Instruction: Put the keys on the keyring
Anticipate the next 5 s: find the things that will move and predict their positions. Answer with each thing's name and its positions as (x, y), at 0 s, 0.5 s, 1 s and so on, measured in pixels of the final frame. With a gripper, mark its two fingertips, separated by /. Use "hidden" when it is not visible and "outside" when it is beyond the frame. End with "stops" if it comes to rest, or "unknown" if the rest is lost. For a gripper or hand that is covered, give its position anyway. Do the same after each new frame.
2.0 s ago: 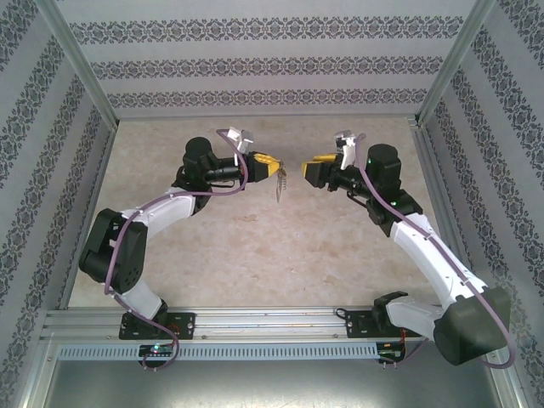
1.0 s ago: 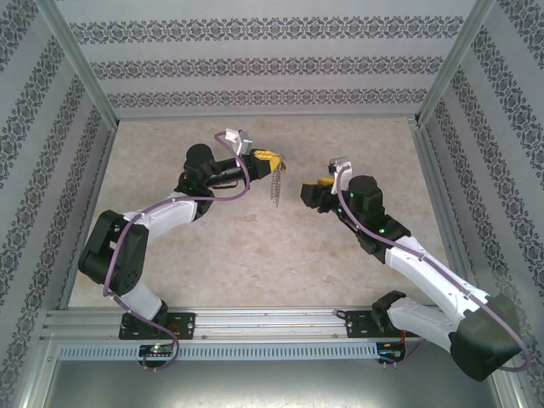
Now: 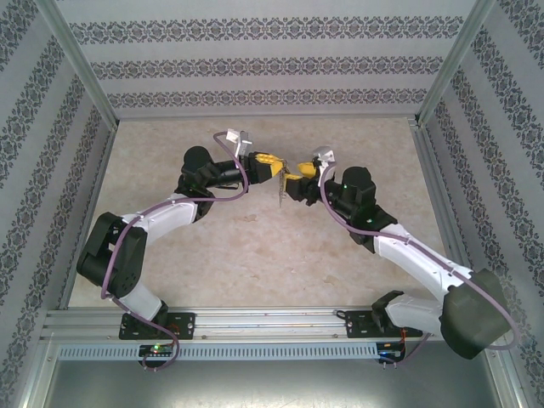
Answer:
robot's right gripper: (284, 176)/(297, 168) (284, 173)/(285, 172) (278, 183)/(278, 182) (279, 182)/(279, 182) (272, 183)/(273, 183) (296, 179)/(304, 172) (294, 163)/(300, 157) (285, 160)/(288, 155) (283, 160)/(285, 157) stops

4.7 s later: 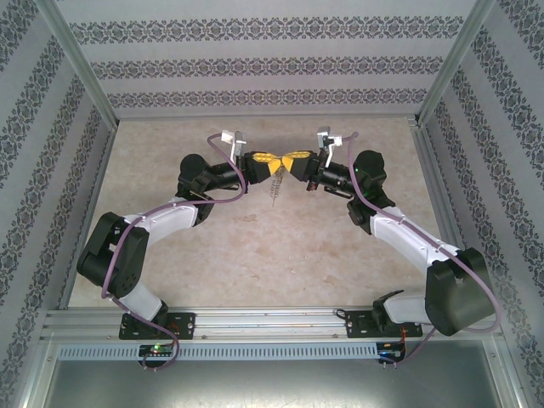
metal keyring holder with keys: (277, 183) (278, 184) (279, 185) (280, 185) (282, 186) (283, 187) (284, 186) stops
robot's left gripper: (280, 161)/(280, 162) (280, 162)/(280, 162) (280, 162)/(280, 162) (273, 155)/(275, 163) (277, 151)/(278, 161) (281, 157)/(281, 166) (286, 163)/(285, 171) (287, 168)/(287, 169) stops
robot's right gripper: (282, 159)/(283, 158) (282, 160)/(283, 159) (282, 161)/(282, 160) (292, 155)/(292, 155) (293, 158)/(293, 158) (288, 167)/(288, 167) (288, 166)/(288, 166) (287, 166)/(288, 166) (304, 164)/(309, 157) (295, 176)/(300, 169) (293, 173)/(294, 173)

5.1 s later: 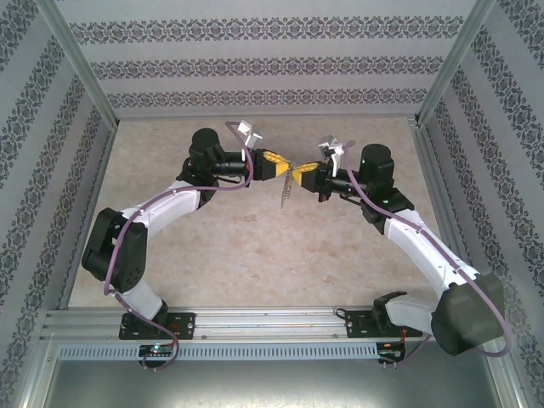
metal keyring holder with keys: (287, 184) (279, 181) (276, 177) (284, 179) (294, 188) (293, 188) (292, 187) (286, 190) (286, 189) (285, 192) (283, 195)
robot's left gripper: (288, 165)/(288, 165) (288, 165)/(288, 166) (286, 162)/(286, 162) (288, 163)/(288, 164) (291, 165)/(291, 165) (291, 166)/(291, 166) (292, 167)/(292, 167) (293, 169)/(293, 169) (293, 168)/(294, 170) (280, 160)/(282, 173) (280, 167)/(282, 180)
robot's right gripper: (293, 173)/(293, 173) (288, 177)/(288, 176) (285, 173)/(286, 173) (278, 179)/(285, 173) (310, 173)/(319, 165) (299, 173)/(304, 167) (295, 171)/(298, 166) (294, 168)/(295, 166) (295, 168)/(295, 167) (298, 164)/(299, 163) (285, 174)/(286, 173)

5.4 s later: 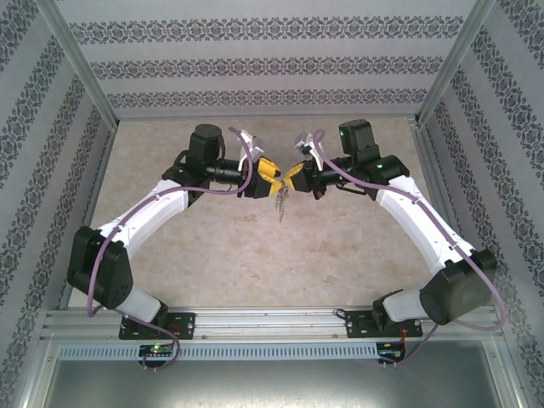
metal keyring holder with keys: (281, 198) (283, 199) (283, 199) (283, 198) (283, 197) (280, 193) (278, 189) (275, 188) (276, 182) stops
robot's left gripper: (280, 174)/(281, 186) (281, 177)/(282, 187) (285, 180)/(285, 186) (286, 182)/(286, 183) (284, 179)/(284, 180) (283, 171)/(283, 171) (280, 168)/(280, 168) (277, 166)/(277, 166) (276, 161)/(276, 161) stops
robot's right gripper: (285, 180)/(285, 180) (285, 180)/(285, 179) (284, 180)/(285, 180) (285, 179)/(285, 179) (284, 178)/(287, 171) (300, 172)/(309, 162) (312, 176)/(323, 169) (312, 188)/(325, 183) (311, 190)/(324, 185) (283, 189)/(295, 182) (279, 187)/(291, 179)

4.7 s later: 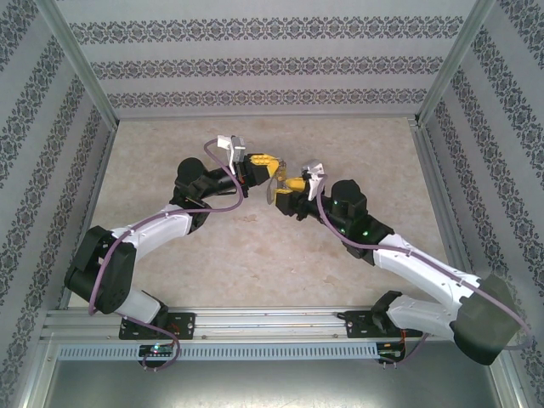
metal keyring holder with keys: (276, 182) (279, 182) (281, 183) (283, 182) (285, 181) (285, 183) (285, 184) (286, 184) (287, 183) (286, 189) (285, 196)
robot's left gripper: (277, 162)/(277, 162) (277, 161)/(277, 161) (281, 162)/(281, 162) (285, 163)/(285, 163) (284, 162)/(284, 162) (284, 162)/(284, 162) (285, 162)/(285, 162) (286, 161)/(286, 162) (286, 158)/(287, 165) (277, 157)/(279, 168) (281, 168)/(282, 179)
robot's right gripper: (274, 190)/(286, 183) (290, 179)/(303, 171) (293, 176)/(306, 167) (304, 161)/(315, 153) (291, 167)/(296, 158) (289, 164)/(293, 157) (289, 161)/(290, 158) (288, 159)/(288, 159) (294, 155)/(294, 155) (294, 156)/(294, 156) (288, 170)/(288, 169)

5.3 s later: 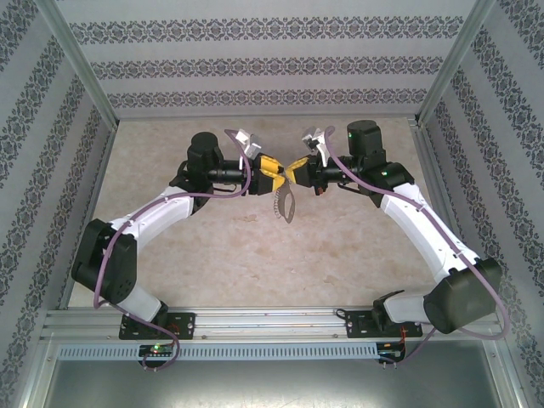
metal keyring holder with keys: (284, 200) (286, 195) (286, 192) (286, 192) (286, 191) (286, 195) (287, 194) (289, 192) (293, 193) (285, 193) (283, 194)
robot's left gripper: (283, 170)/(284, 180) (285, 166)/(285, 174) (286, 168)/(286, 170) (286, 169)/(286, 169) (286, 170)/(286, 170) (286, 174)/(286, 174) stops
robot's right gripper: (287, 173)/(287, 172) (286, 168)/(286, 168) (287, 167)/(287, 167) (287, 167)/(289, 163) (311, 170)/(321, 162) (291, 197)/(305, 186) (280, 198)/(296, 185) (284, 189)/(299, 179) (288, 190)/(303, 179) (287, 198)/(304, 184) (287, 201)/(304, 188)

